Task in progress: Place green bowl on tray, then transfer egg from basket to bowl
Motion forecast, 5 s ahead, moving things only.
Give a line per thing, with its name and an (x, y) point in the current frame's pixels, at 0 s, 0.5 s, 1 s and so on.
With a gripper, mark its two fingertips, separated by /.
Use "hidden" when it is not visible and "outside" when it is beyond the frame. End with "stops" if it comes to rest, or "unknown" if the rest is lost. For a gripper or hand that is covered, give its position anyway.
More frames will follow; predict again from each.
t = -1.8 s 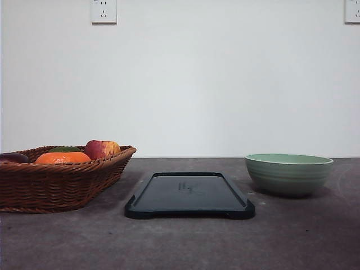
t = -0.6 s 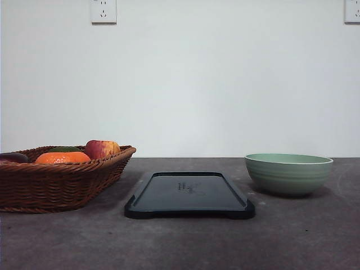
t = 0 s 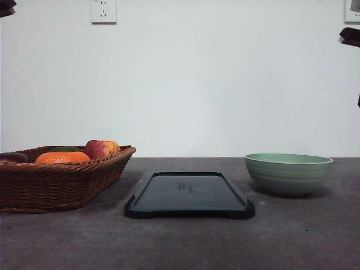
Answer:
green bowl: (289, 174) (289, 174) (289, 174) (287, 174) (252, 157) (205, 132) (186, 153) (182, 171) stops
robot's left gripper: outside outside/(8, 80) outside/(8, 80) outside/(8, 80) outside/(8, 80) outside/(8, 80) outside/(8, 80) outside/(8, 81) outside/(6, 83) outside/(5, 83) outside/(9, 83)
robot's right gripper: (358, 109)/outside (350, 106)/outside (327, 121)/(353, 126) (316, 167)/(321, 168) (333, 168)/(334, 168) (249, 115)/(249, 115) (213, 149)/(213, 149) (206, 164)/(217, 166) (210, 103)/(220, 105) (237, 100)/(247, 102) (308, 108)/(318, 111)

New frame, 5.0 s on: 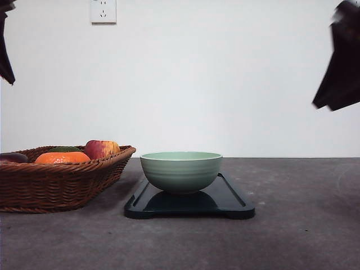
brown egg: hidden hidden hidden hidden hidden hidden (87, 113) (148, 112) (172, 139) hidden hidden
robot's left gripper: outside/(9, 83) (14, 77)/(38, 68) (55, 126)/(76, 123) (62, 162)/(82, 161) (60, 178)/(80, 178) (64, 177)/(75, 177) (63, 118)/(74, 117) (156, 98)/(167, 93) (181, 157)/(193, 156) (180, 163)/(197, 163) (165, 147)/(183, 147)
robot's right gripper: (308, 108)/(318, 111) (319, 78)/(329, 82) (319, 79)/(329, 82) (324, 80)/(335, 83) (325, 80)/(335, 83) (325, 80)/(335, 83) (325, 80)/(336, 83) (325, 80)/(336, 83) (328, 85)/(339, 88) stops

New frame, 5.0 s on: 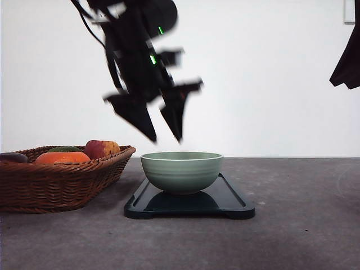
robot's left gripper: (165, 147)/(183, 147) (112, 96)/(130, 92) (34, 105)/(55, 100) (14, 122)/(14, 122) (14, 122)/(14, 122) outside outside stops
robot's right gripper: (328, 85)/(339, 88) (328, 85)/(339, 88) (328, 85)/(339, 88) (333, 87)/(334, 87) (333, 87)/(334, 87) (328, 81)/(329, 81) (328, 80)/(328, 80) (328, 79)/(328, 80) (336, 71)/(336, 71) outside outside

